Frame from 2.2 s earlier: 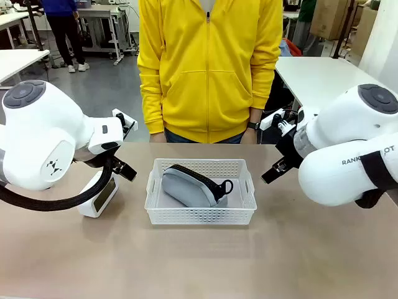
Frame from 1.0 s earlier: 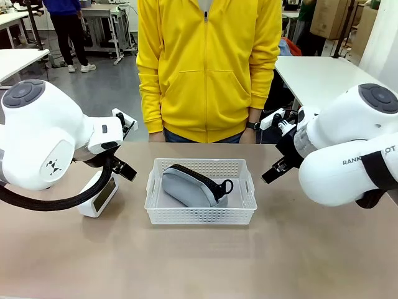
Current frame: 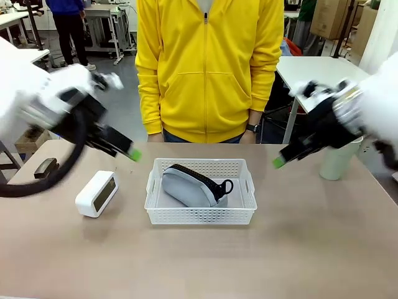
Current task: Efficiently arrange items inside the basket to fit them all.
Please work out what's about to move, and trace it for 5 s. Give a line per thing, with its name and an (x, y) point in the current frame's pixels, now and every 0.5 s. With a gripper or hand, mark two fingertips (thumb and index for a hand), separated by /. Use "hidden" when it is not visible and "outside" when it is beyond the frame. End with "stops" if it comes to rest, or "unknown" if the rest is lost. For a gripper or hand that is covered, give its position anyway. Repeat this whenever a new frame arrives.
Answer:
gray zippered pencil case: (195, 186) (195, 186) (195, 186) (215, 182) (230, 181) stops
hand on the left: (164, 151)/(158, 161) (170, 134)/(167, 141) (180, 156)/(176, 169) (205, 154)/(199, 168) (224, 150)/(217, 164) (201, 149)/(195, 162) (171, 146)/(165, 157) (158, 149)/(152, 160) (156, 151)/(149, 161) (158, 149)/(152, 160) (164, 148)/(158, 159)
hand on the right: (239, 149)/(244, 159) (223, 126)/(224, 134) (196, 164)/(206, 167) (209, 169)/(221, 173) (224, 168)/(236, 174) (238, 158)/(246, 168) (243, 146)/(247, 157) (231, 147)/(236, 157) (231, 145)/(236, 156) (230, 146)/(235, 157) (235, 146)/(240, 157)
robot's left gripper: (138, 158)/(118, 152) outside/(6, 121) outside outside outside outside outside (20, 144)/(9, 159) (94, 191)/(70, 185) (95, 191)/(70, 186) (100, 182)/(68, 178)
robot's right gripper: (296, 158)/(275, 164) outside outside outside outside stops

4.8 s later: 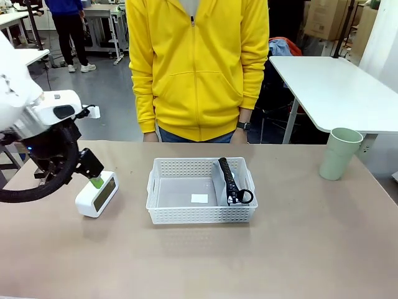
white digital clock: (97, 194) (97, 194) (97, 194) (97, 194) (97, 194) (97, 194) (97, 194) (97, 194) (98, 193) (89, 185) (63, 168)
hand on the left: (159, 148)/(153, 159) (172, 149)/(166, 159) (180, 149)/(173, 159) (169, 150)/(163, 160) (166, 151)/(159, 161) (167, 151)/(161, 161) (168, 151)/(162, 161) stops
hand on the right: (230, 146)/(235, 157) (242, 146)/(247, 157) (251, 148)/(256, 159) (243, 150)/(247, 160) stops
robot's left gripper: (98, 184)/(70, 180) (102, 186)/(69, 182) (107, 181)/(75, 179) (108, 187)/(77, 185) (109, 189)/(81, 184) (106, 192)/(80, 185) (106, 198)/(84, 192) (105, 200)/(90, 196) (104, 200)/(91, 197) (106, 192)/(93, 191) (66, 180)/(64, 177)

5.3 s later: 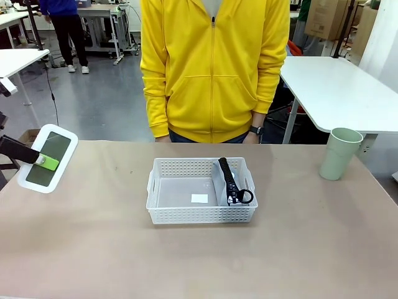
white digital clock: (48, 158) (56, 162) (133, 159) (168, 172) (185, 186) (184, 190) (184, 191) (184, 191) (184, 191) (185, 192) (185, 199)
hand on the left: (171, 150)/(165, 160) (171, 150)/(165, 160) outside outside outside outside outside outside outside (173, 167)/(163, 186) (178, 176)/(161, 198)
hand on the right: (243, 148)/(247, 159) (243, 149)/(247, 159) (243, 149)/(247, 159) (243, 149)/(247, 159) (243, 149)/(247, 159) (243, 149)/(247, 159) (244, 149)/(248, 159) (239, 145)/(242, 156) (219, 144)/(221, 163) (205, 152)/(206, 176) (206, 169)/(210, 192)
robot's left gripper: (56, 165)/(55, 163) (60, 169)/(59, 167) (138, 164)/(130, 158) (183, 178)/(174, 170) (188, 197)/(180, 187) (189, 202)/(177, 187) (191, 199)/(177, 182) (185, 175)/(171, 160) (81, 132)/(75, 137) outside outside

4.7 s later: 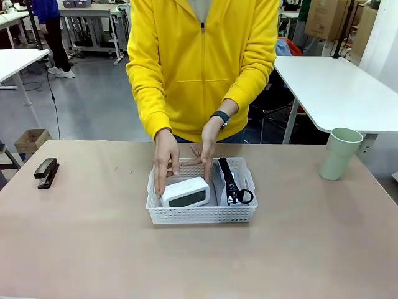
white digital clock: (185, 194) (185, 203) stops
hand on the left: (176, 174)/(160, 196) (179, 177)/(161, 199) (176, 138)/(175, 148) (158, 147)/(154, 157) outside outside outside (155, 155)/(149, 165) (164, 154)/(158, 164) (168, 152)/(162, 162) (171, 150)/(165, 160)
hand on the right: (204, 161)/(207, 183) (208, 175)/(211, 199) (207, 138)/(200, 150) (224, 145)/(226, 155) (228, 149)/(233, 159) (228, 148)/(233, 159) (229, 148)/(234, 159) (233, 148)/(237, 158) (239, 147)/(243, 158) (241, 148)/(246, 158) (243, 148)/(247, 159)
robot's left gripper: outside/(2, 145) outside outside outside/(3, 144) (24, 142)/(7, 153) (40, 150)/(16, 156) (43, 157)/(20, 163) (51, 169)/(26, 174) (53, 177)/(28, 179) (51, 180)/(34, 181) (49, 179)/(39, 179)

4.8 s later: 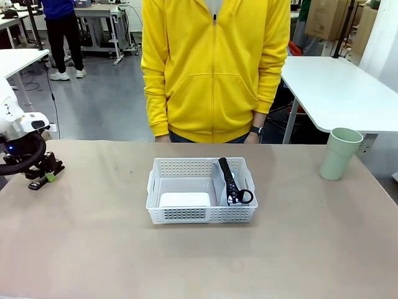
black stapler: (45, 174) (45, 173) (46, 172) (39, 168) (35, 165) (73, 163) (125, 160) (171, 167) (179, 176) (179, 182) (180, 186)
robot's left gripper: (45, 180)/(39, 180) (50, 179)/(40, 179) (49, 177)/(39, 177) (50, 158)/(44, 160) (39, 170)/(35, 172) (48, 170)/(43, 171) (131, 167)/(125, 163) (177, 169)/(170, 163) (179, 186)/(173, 179) (179, 192)/(173, 185) (180, 192)/(172, 182)

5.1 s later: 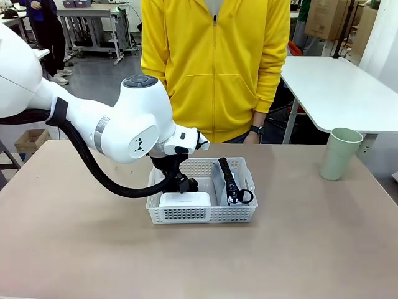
black stapler: (180, 187) (180, 187) (180, 187) (181, 188) (185, 194) stops
hand on the left: outside outside (173, 137)/(177, 148) (176, 158)/(168, 174) (181, 173)/(165, 194) (176, 135)/(175, 146) (156, 144)/(152, 154) (150, 152)/(145, 162) outside outside outside
hand on the right: (243, 148)/(248, 159) (238, 145)/(242, 156) (217, 134)/(211, 145) (205, 149)/(200, 166) (210, 170)/(210, 193) (205, 132)/(193, 145) (226, 142)/(226, 153) (230, 145)/(235, 155) (229, 144)/(235, 155) (228, 145)/(234, 156) (229, 148)/(234, 158)
robot's left gripper: (181, 193)/(171, 181) (184, 186)/(168, 169) (135, 144)/(120, 135) (1, 128)/outside outside outside outside stops
robot's right gripper: outside outside outside outside outside outside outside outside outside outside outside/(387, 175)

